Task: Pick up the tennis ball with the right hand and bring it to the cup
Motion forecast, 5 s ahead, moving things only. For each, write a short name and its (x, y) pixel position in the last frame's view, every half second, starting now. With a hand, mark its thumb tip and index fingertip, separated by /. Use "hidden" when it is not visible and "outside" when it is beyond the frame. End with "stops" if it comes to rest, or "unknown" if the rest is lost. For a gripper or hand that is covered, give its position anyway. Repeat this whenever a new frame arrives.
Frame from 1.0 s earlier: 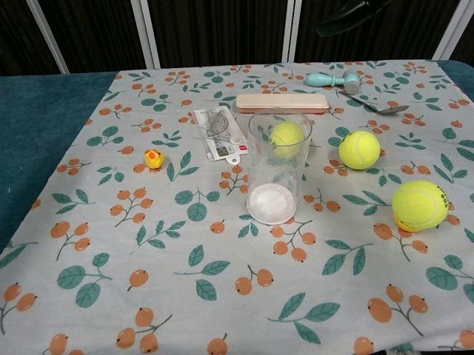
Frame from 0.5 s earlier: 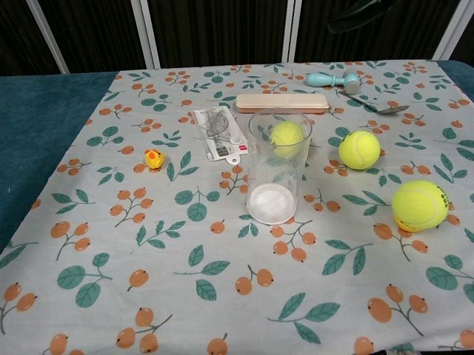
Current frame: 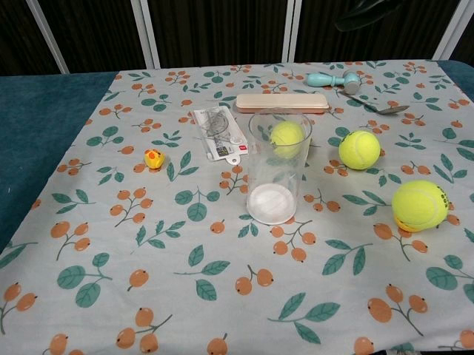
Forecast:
yellow tennis ball: (420, 205) (420, 205) (420, 205) (420, 205) (420, 205) (420, 205) (415, 192) (401, 124) (345, 49) (286, 70) (279, 130)
five-fingered robot hand: (338, 25)/(311, 0) (401, 60)/(367, 0) (467, 155)/(419, 72) (434, 227)/(379, 143) (447, 226)/(392, 150) (440, 229)/(391, 156) (424, 213)/(391, 171) (408, 147)/(379, 102) (352, 72)/(326, 25) (293, 90)/(266, 45) (295, 122)/(260, 59)

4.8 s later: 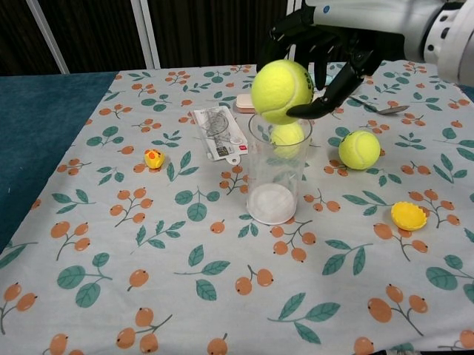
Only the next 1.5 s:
yellow tennis ball: (282, 92) (273, 187) stops
five-fingered robot hand: (289, 112)/(260, 68) (305, 136)/(260, 44) outside outside

